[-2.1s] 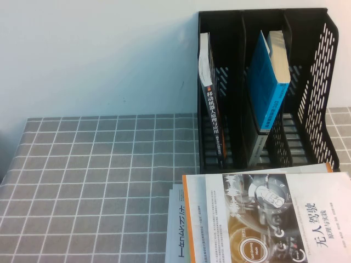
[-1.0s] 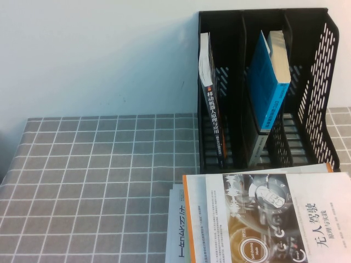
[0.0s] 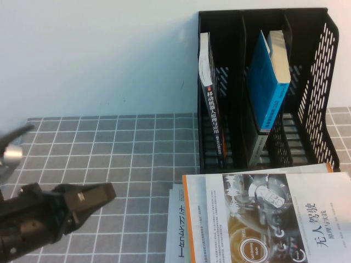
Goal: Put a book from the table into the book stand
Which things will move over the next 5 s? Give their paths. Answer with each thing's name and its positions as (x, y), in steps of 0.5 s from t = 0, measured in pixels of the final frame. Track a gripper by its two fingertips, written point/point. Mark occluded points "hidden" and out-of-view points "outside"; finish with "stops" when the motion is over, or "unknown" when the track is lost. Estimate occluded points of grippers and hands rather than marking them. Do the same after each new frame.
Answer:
white book with steering wheel cover photo: (285, 226) (285, 226) (276, 225) (267, 225) (224, 228) (221, 228) (220, 228) (226, 217) (261, 160) (296, 102) (280, 85)
thick blue book: (269, 81) (269, 81) (269, 81) (269, 81) (269, 81) (269, 81) (269, 81) (269, 81) (269, 81) (269, 81) (254, 81)
robot's left gripper: (115, 192)/(115, 192) (125, 188)/(125, 188) (135, 195)/(135, 195) (135, 195)/(135, 195) (141, 200)/(144, 196) (135, 229)/(146, 203) (153, 248)/(163, 223) (167, 245)/(169, 241) (181, 160)/(183, 157) (288, 37)/(295, 34) (274, 53)/(281, 51)
robot's right gripper: outside (339, 195)/(339, 195) outside outside (305, 221)/(305, 221) (302, 219)/(302, 219) (300, 219)/(300, 219) (302, 217)/(302, 217) outside outside outside

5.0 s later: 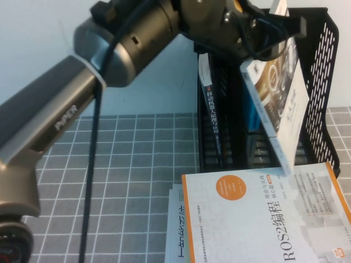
white book with steering wheel cover photo: (280, 85) (284, 72) (292, 90) (301, 98) (302, 99) (297, 99) stops
robot's left gripper: (274, 53)/(281, 51) (277, 17)/(284, 14) (290, 56)/(297, 55) (302, 74)/(328, 71) (240, 60)/(242, 61) (129, 9)/(129, 9) (52, 116)/(52, 116) (52, 119)/(52, 119) (45, 124)/(45, 124) (20, 227)/(20, 227) outside

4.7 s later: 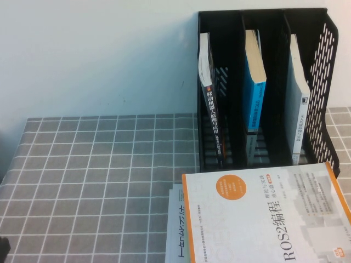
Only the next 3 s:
robot's left gripper: (12, 244)/(12, 244) outside outside stops

